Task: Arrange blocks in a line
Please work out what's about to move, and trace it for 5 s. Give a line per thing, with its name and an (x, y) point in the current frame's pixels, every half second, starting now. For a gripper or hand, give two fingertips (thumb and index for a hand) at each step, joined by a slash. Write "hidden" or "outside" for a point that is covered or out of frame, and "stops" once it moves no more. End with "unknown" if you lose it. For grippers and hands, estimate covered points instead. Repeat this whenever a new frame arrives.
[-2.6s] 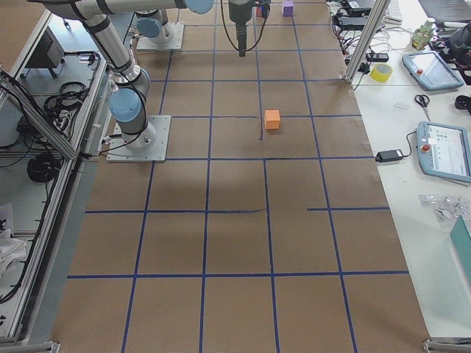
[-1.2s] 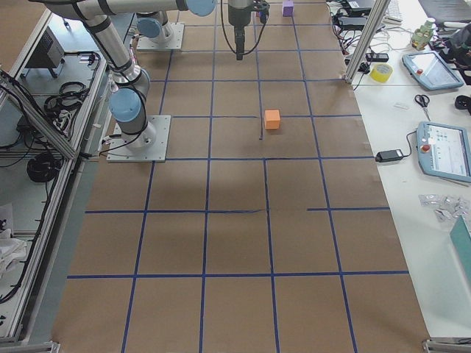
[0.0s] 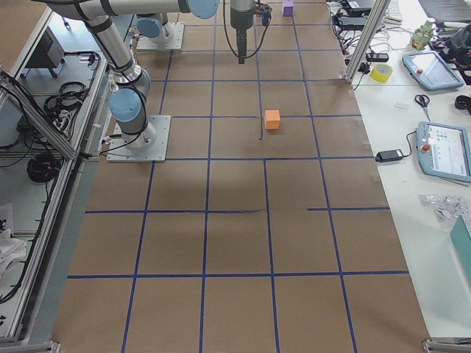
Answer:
orange block: (272, 119) (272, 119) (272, 119) (272, 119) (272, 119) (272, 119) (277, 112) (280, 98) (282, 80) (284, 70) (286, 69)
human hand: outside outside outside outside outside outside (454, 35)/(451, 37) (450, 36)/(448, 39) (445, 38)/(444, 41) (441, 38)/(441, 42) (439, 37)/(437, 40)
robot's right gripper: (241, 50)/(241, 64) (247, 60)/(248, 73) (264, 79)/(266, 92) (276, 101)/(278, 114) (275, 109)/(277, 123) (274, 114)/(276, 124) (280, 110)/(281, 119) (281, 90)/(282, 98) (285, 72)/(285, 79) (288, 64)/(287, 71) (289, 65)/(289, 72)

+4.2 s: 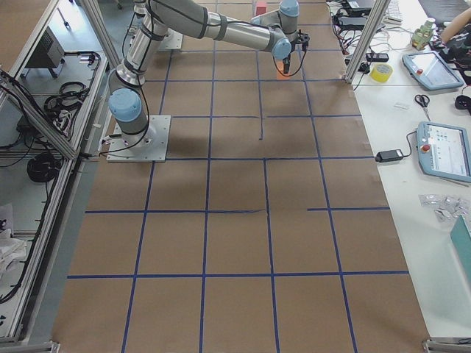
robot's left gripper: outside outside outside outside outside outside (275, 11)/(275, 19) (284, 43)/(284, 52) (286, 61)/(286, 70) (289, 68)/(289, 75) (291, 49)/(292, 54)
robot's right gripper: (286, 66)/(286, 74) (289, 63)/(289, 70) (289, 66)/(289, 73) (289, 66)/(289, 74) (291, 59)/(290, 71) (291, 52)/(291, 64) (287, 58)/(289, 72) (279, 69)/(283, 85) (279, 75)/(284, 90) stops

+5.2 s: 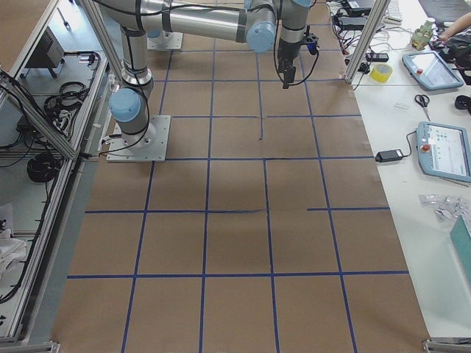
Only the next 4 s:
robot's left gripper: (291, 34)/(293, 39) (289, 12)/(291, 16) outside/(283, 3) outside/(279, 2) (277, 4)/(278, 7) (275, 9)/(276, 13) (275, 10)/(276, 14) outside/(274, 3) outside
robot's right gripper: (281, 74)/(285, 89) (280, 75)/(285, 90) (280, 74)/(285, 89) (277, 69)/(282, 84) (274, 67)/(278, 82) (275, 71)/(279, 86) stops

